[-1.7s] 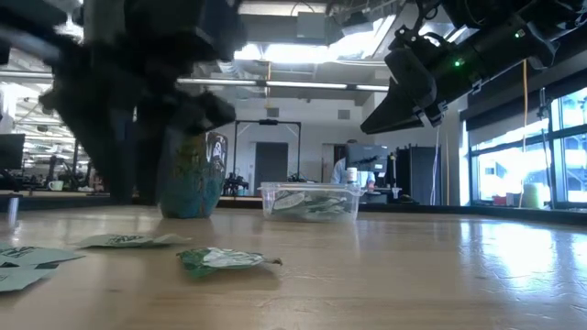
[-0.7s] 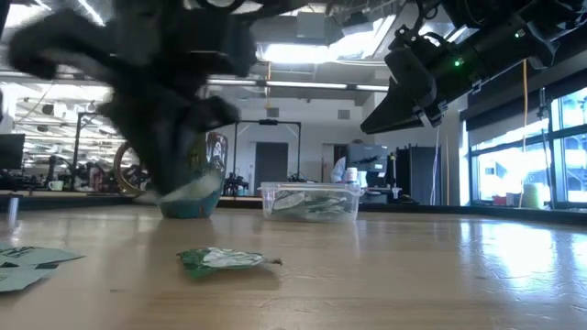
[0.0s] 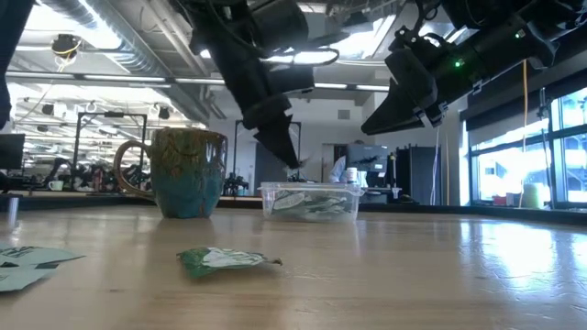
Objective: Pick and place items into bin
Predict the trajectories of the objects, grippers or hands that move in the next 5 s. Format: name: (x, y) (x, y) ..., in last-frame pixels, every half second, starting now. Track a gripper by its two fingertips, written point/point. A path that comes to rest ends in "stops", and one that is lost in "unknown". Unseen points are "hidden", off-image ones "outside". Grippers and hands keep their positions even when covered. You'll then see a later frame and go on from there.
pale green tea packet: (298, 164) (299, 177) (300, 189) (301, 197) (301, 197) hidden hidden hidden hidden hidden (301, 197)
crumpled dark green tea packet: (226, 261) (226, 261) (226, 261) (226, 261) (226, 261) (226, 261) (219, 263) (221, 258) (254, 235) (294, 208) (318, 192)
robot's left gripper: (294, 164)/(294, 164) (284, 176)/(284, 176) (293, 147)/(294, 148) (265, 29)/(264, 25) (206, 12)/(204, 6) (203, 16)/(201, 10) (203, 18)/(201, 12) (203, 18)/(201, 13) (202, 19)/(200, 14) (195, 23)/(191, 17) (188, 34)/(183, 29)
robot's right gripper: (361, 130)/(365, 132) (361, 130)/(365, 132) (352, 113)/(356, 116) (333, 54)/(333, 63) (274, 99)/(269, 105) (266, 213)/(256, 207) (272, 295)/(262, 280) (282, 319)/(282, 318) (273, 126)/(273, 126) (304, 127)/(304, 127) (310, 187)/(310, 187)

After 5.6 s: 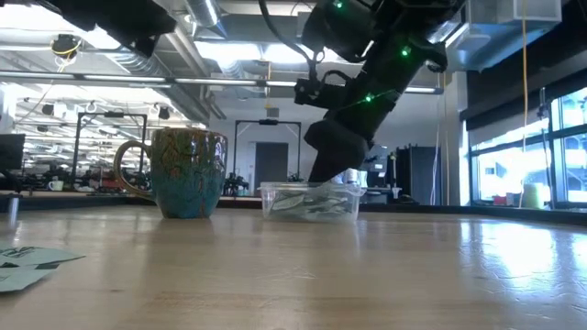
pale green tea packet: (32, 256) (32, 256) (28, 254) (26, 249) (23, 246) (179, 169) (304, 124) (305, 189) (305, 195) stops
robot's left gripper: (175, 26)/(168, 19) (102, 107)/(86, 100) outside outside outside (251, 67)/(250, 67) (291, 129)/(291, 129) (293, 182)/(293, 182) (291, 140)/(290, 143) (180, 68)/(166, 63) (5, 216)/outside
robot's right gripper: (310, 187)/(314, 183) (292, 142)/(298, 138) (341, 81)/(344, 88) (357, 71)/(358, 82) (356, 70)/(357, 81) (357, 72)/(357, 82) (361, 79)/(361, 88) (362, 81)/(362, 90) (364, 84)/(364, 92) (368, 91)/(368, 98) (368, 90)/(368, 98)

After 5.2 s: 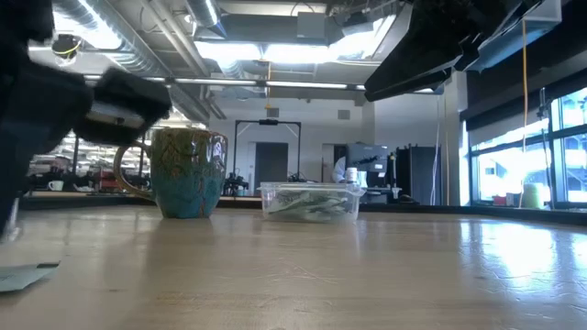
pale green tea packet with dark corner: (15, 278) (16, 278) (18, 278) (19, 278) (214, 117) (313, 129) (314, 175) (314, 185) (314, 194) stops
robot's left gripper: outside outside outside outside (264, 68)/(264, 68) (307, 134)/(307, 134) (310, 175)/(310, 175) (297, 110)/(298, 109) (239, 26)/(238, 22) (189, 28)/(187, 22) (168, 45)/(165, 40)
robot's right gripper: (367, 89)/(367, 97) (367, 90)/(367, 97) (368, 90)/(368, 98) (368, 91)/(368, 98) (368, 91)/(368, 99) (372, 96)/(371, 103) (373, 98)/(372, 104) (372, 81)/(371, 87) (367, 44)/(358, 56) (438, 33)/(426, 48) (465, 43)/(451, 58)

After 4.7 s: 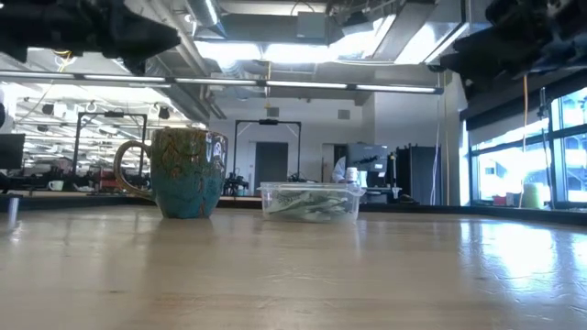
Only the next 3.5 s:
robot's left gripper: (181, 39)/(178, 34) (163, 48)/(159, 43) (160, 69)/(158, 64) (162, 70)/(160, 66) (162, 80)/(160, 76) stops
robot's right gripper: (450, 42)/(438, 57) (473, 46)/(459, 60) (487, 50)/(472, 65) (484, 56)/(470, 69) (488, 87)/(474, 97) (474, 97)/(464, 105) stops

